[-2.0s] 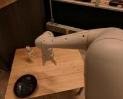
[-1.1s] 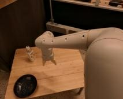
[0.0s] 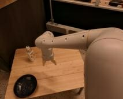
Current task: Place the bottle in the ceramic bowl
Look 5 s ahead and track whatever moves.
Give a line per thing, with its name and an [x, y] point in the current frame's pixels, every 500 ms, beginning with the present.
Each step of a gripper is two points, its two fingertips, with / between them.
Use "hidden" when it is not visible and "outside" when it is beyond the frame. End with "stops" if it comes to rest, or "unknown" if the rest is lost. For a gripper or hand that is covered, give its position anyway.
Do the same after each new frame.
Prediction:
robot's right gripper: [43, 64]/[55, 63] [43, 64]/[55, 63] [43, 64]/[55, 63] [42, 61]/[54, 60] [33, 52]/[45, 49] [27, 44]/[39, 42] [24, 44]/[36, 41] [22, 46]/[33, 43] [22, 48]/[32, 45] [26, 49]/[29, 48] [27, 49]/[27, 49]

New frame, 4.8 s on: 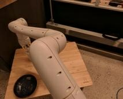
small white labeled bottle: [30, 54] [29, 55] [34, 54] [39, 55] [36, 62] [32, 69] [29, 77] [26, 81] [25, 82] [25, 81] [25, 80]
robot's right gripper: [27, 49]/[27, 49] [26, 50]/[27, 49] [28, 46]/[29, 46] [37, 49]/[38, 49] [37, 55]/[38, 55] [32, 61]/[33, 60] [28, 68]/[29, 67] [24, 73]/[25, 73] [22, 74]/[23, 74] stops

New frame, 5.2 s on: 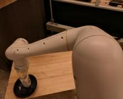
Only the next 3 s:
small white labeled bottle: [25, 79] [25, 79] [26, 80] [27, 80] [27, 81] [27, 81] [27, 82]
robot's right gripper: [22, 74]/[23, 73] [22, 75]/[23, 74] [21, 79]/[25, 71] [19, 83]/[28, 67] stops

